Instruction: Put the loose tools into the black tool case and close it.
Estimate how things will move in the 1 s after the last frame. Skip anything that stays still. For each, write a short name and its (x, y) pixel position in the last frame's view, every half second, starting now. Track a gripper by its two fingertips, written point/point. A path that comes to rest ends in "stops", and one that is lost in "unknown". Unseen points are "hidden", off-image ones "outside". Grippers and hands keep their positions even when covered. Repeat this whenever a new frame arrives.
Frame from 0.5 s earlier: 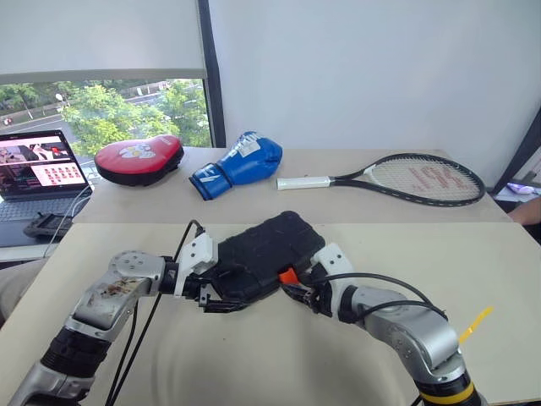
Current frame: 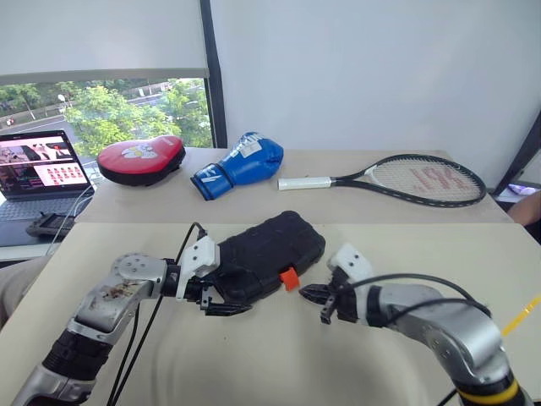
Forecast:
left gripper: (252, 307)/(237, 271) (253, 306)/(237, 271) (223, 303)/(208, 272)
right gripper: (298, 292)/(301, 289) (287, 285)/(289, 282) (351, 309)/(369, 288)

